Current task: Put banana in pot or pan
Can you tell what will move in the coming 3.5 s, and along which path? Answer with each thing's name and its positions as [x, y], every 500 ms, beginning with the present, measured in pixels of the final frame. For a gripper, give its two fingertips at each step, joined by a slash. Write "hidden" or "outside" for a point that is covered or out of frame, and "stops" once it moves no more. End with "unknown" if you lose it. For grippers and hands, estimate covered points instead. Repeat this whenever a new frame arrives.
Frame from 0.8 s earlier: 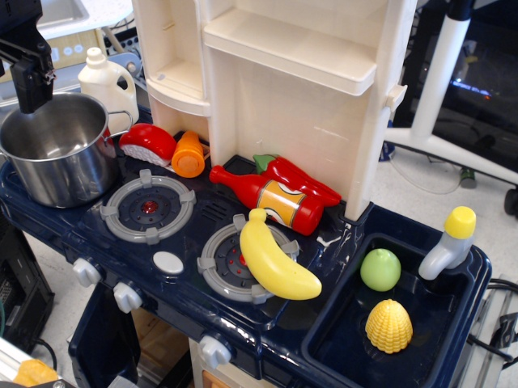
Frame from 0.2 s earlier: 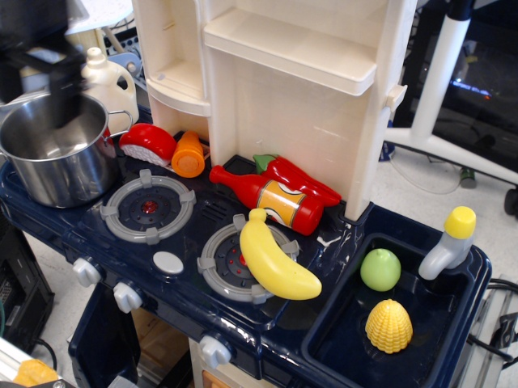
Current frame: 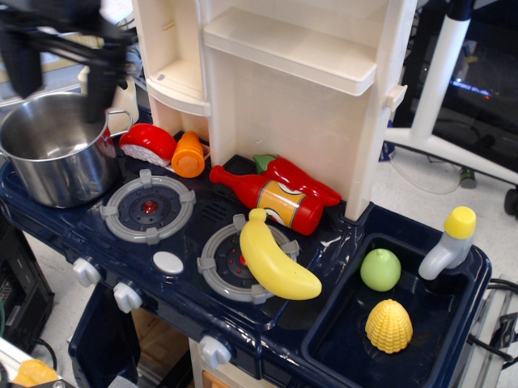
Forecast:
yellow toy banana: [274, 262] [274, 262] [274, 262] [263, 246] [251, 230] [197, 185] [114, 122] [49, 71]
black robot gripper: [28, 95]/[94, 121] [173, 168]/[249, 174] [269, 233]/[337, 231] [257, 250]/[319, 248] [246, 266]/[302, 264] [188, 232]/[241, 234] [100, 163]/[151, 172] [30, 108]/[79, 122]

